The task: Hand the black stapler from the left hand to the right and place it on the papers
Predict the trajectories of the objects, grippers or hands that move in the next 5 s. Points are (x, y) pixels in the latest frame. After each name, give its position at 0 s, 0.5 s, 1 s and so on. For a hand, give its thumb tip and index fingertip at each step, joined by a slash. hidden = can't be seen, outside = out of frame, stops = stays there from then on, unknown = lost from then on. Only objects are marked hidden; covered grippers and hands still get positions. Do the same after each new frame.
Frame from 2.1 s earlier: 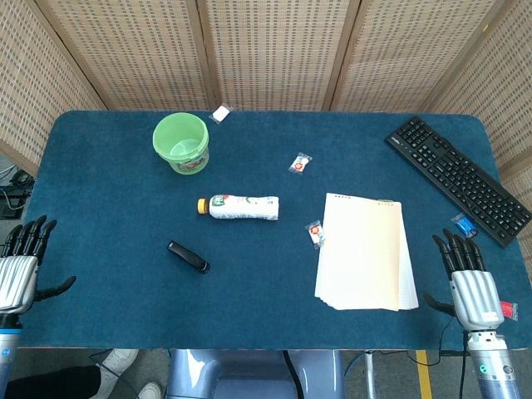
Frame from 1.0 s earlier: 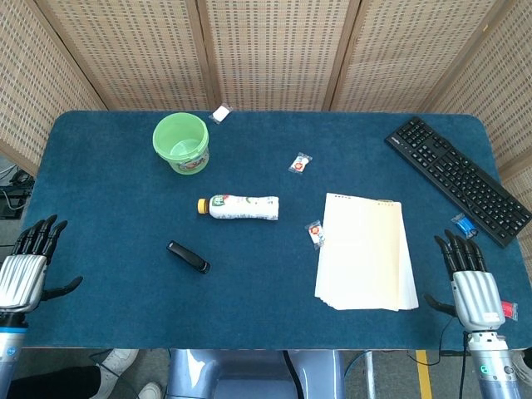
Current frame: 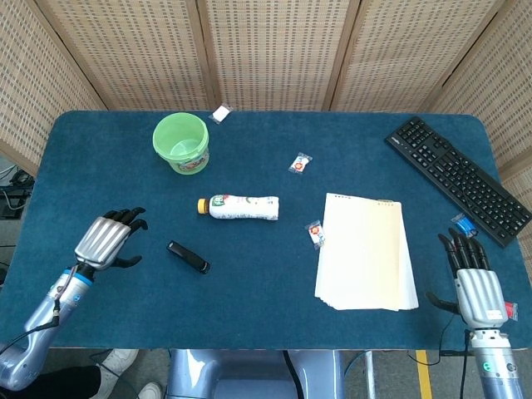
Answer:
black stapler: (189, 257) (189, 257) (189, 257) (190, 256) (210, 247) (249, 243) (293, 247) (293, 252) (283, 254) stops
left robot hand: (141, 258)/(146, 228) (165, 260)/(171, 235) (179, 265)/(185, 243) (185, 268)/(191, 249) (203, 262)/(211, 239) (244, 256)/(252, 235) (290, 259)/(300, 238) (298, 262)/(307, 229) (293, 259)/(303, 224) (220, 226)/(235, 183) (126, 248)/(128, 201)
right robot hand: (428, 293)/(439, 234) (431, 291)/(444, 232) (433, 290)/(448, 231) (435, 289)/(451, 230) (436, 288)/(454, 229) (445, 287)/(465, 228) (454, 283)/(477, 224) (458, 280)/(486, 223) (455, 281)/(482, 224) (450, 284)/(473, 226) (439, 286)/(459, 228)

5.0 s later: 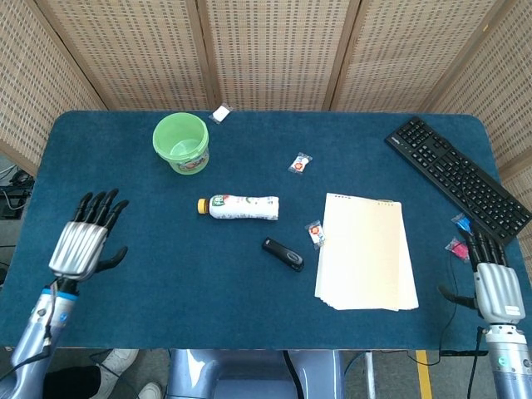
black stapler: (283, 254) (283, 254) (283, 254) (283, 254) (283, 254) (283, 254) (288, 250) (320, 241) (353, 237) (358, 244) (361, 250)
left robot hand: (126, 248)/(128, 201) (73, 275)/(70, 229) (62, 281)/(57, 236) (60, 284)/(56, 239) (63, 284)/(59, 240) (64, 284)/(62, 241) (65, 285)/(63, 242) stops
right robot hand: (439, 286)/(459, 228) (380, 280)/(386, 232) (320, 276)/(319, 237) (283, 278)/(281, 240) (283, 273)/(282, 238) (284, 269)/(286, 242) (291, 261)/(296, 242) (323, 253)/(329, 235) (356, 249)/(364, 234) (362, 258)/(370, 235) (371, 262)/(383, 220)

